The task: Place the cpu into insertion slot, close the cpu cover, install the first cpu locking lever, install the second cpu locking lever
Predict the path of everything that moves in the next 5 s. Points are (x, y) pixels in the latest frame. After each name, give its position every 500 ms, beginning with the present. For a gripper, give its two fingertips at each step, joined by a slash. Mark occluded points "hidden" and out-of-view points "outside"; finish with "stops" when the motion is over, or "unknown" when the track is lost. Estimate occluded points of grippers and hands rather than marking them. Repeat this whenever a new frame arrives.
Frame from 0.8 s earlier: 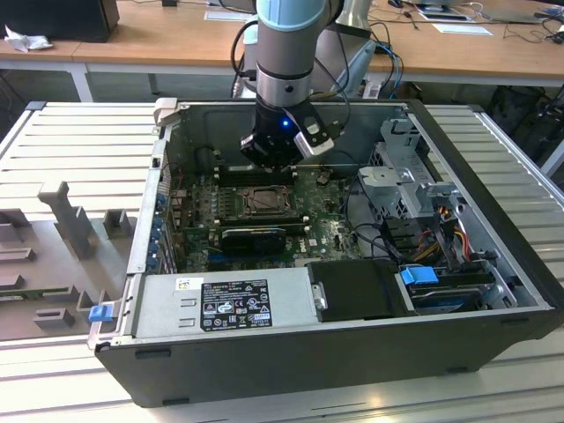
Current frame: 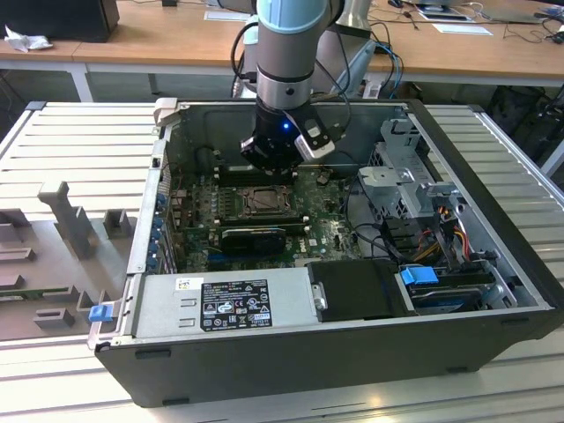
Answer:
gripper: (275, 183)/(275, 183) (276, 182)/(275, 182) (277, 173)/(276, 173) (277, 173)/(277, 173) (278, 184)/(278, 184) (276, 190)/(276, 190) (277, 197)/(276, 197) (274, 203)/(273, 203) (267, 205)/(266, 205) (258, 209)/(257, 209) (254, 214)/(254, 214)

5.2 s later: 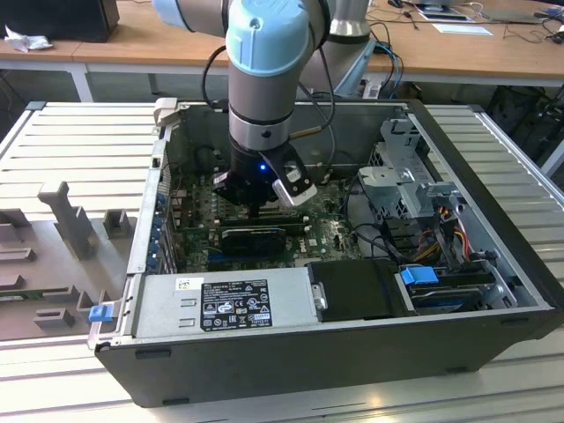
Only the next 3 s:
gripper: (253, 215)/(252, 215) (246, 215)/(245, 215) (244, 215)/(244, 216) (244, 215)/(243, 215) (243, 216)/(243, 216) (243, 210)/(243, 210) (243, 204)/(243, 204)

